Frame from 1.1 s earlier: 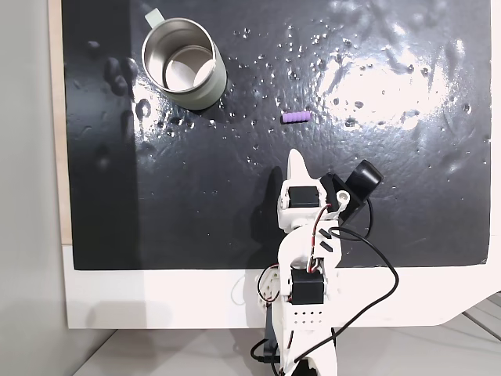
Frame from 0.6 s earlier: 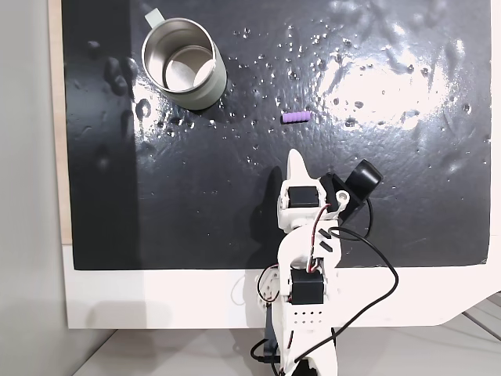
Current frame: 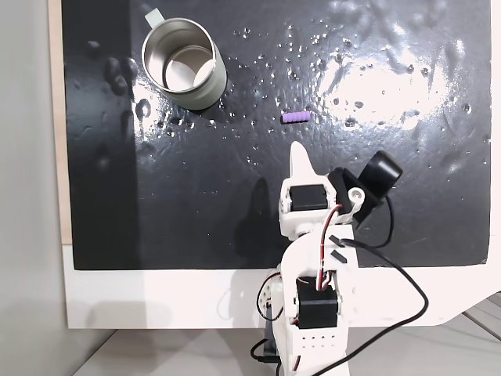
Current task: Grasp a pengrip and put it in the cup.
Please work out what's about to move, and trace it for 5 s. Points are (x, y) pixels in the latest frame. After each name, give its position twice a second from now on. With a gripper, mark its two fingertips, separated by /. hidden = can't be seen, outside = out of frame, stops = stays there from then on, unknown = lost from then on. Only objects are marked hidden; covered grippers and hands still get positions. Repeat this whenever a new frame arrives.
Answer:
purple pen grip: (296, 117) (296, 117) (296, 117) (296, 117) hidden hidden (322, 103) hidden hidden hidden hidden
gripper: (301, 144)/(301, 144) (333, 111)/(334, 104) (319, 108)/(321, 80) (303, 127)/(301, 99) (301, 132)/(297, 106) (304, 131)/(304, 130) (320, 109)/(320, 108) (323, 95)/(323, 93) (267, 59)/(266, 58) (204, 47)/(204, 46) (191, 49)/(184, 33)

